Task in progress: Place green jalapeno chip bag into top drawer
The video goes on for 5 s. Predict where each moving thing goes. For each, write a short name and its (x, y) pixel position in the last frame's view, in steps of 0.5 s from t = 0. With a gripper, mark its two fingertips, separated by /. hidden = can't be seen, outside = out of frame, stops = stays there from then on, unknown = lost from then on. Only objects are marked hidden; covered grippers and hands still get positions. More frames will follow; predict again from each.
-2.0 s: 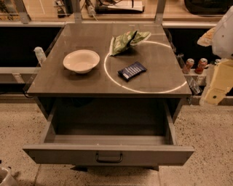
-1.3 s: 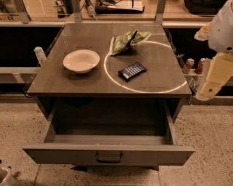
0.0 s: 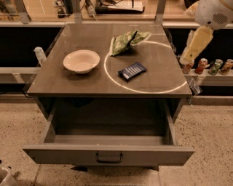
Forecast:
green jalapeno chip bag: (127, 42) (127, 42) (127, 42) (127, 42) (127, 42) (127, 42) (127, 42) (126, 42) (123, 43) (121, 41) (122, 39)
robot gripper: (183, 62)/(185, 14) (181, 54)/(184, 10) (179, 45)/(182, 6) (175, 37)/(180, 2) (167, 34)/(175, 1) (158, 34)/(169, 4) (146, 40)/(161, 11) (137, 45)/(149, 22) (129, 49)/(138, 30) (129, 46)/(134, 35) (131, 43)/(133, 37)

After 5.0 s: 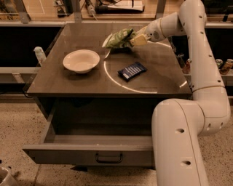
green jalapeno chip bag: (122, 39) (122, 39) (123, 41) (127, 41) (136, 37) (155, 12) (165, 4) (163, 5) (163, 8) (165, 11) (167, 11)
robot gripper: (131, 43)/(133, 37) (132, 42)/(133, 38) (133, 43)/(134, 39) (137, 43)/(138, 39) (147, 39)/(147, 36) (167, 15)/(167, 16) (177, 8)/(177, 11) (175, 9)/(175, 13) (173, 14)/(173, 19) (171, 20)/(170, 25) (171, 21)/(171, 28)

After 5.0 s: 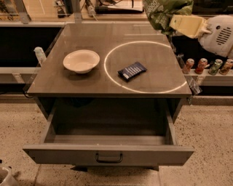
green jalapeno chip bag: (167, 11) (158, 28) (151, 54) (145, 72) (139, 77) (123, 89) (115, 104) (114, 111) (114, 114) (113, 118) (112, 120)
robot gripper: (171, 21)/(171, 28) (164, 41)/(163, 47) (160, 65)/(160, 71) (157, 81)/(158, 86) (150, 84)/(151, 89) (135, 95)/(137, 100) (127, 107)/(129, 111) (125, 114)/(127, 118) (123, 116)/(125, 120) (122, 119)/(124, 123) (121, 121)/(123, 126)

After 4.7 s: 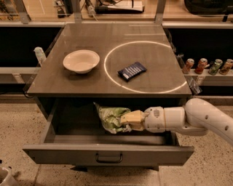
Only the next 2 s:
green jalapeno chip bag: (113, 119) (112, 121) (112, 122) (111, 126) (108, 137)
robot gripper: (121, 120)/(124, 124) (120, 122)/(123, 126) (120, 122)/(123, 128) (119, 119)/(125, 130) (120, 109)/(130, 137)

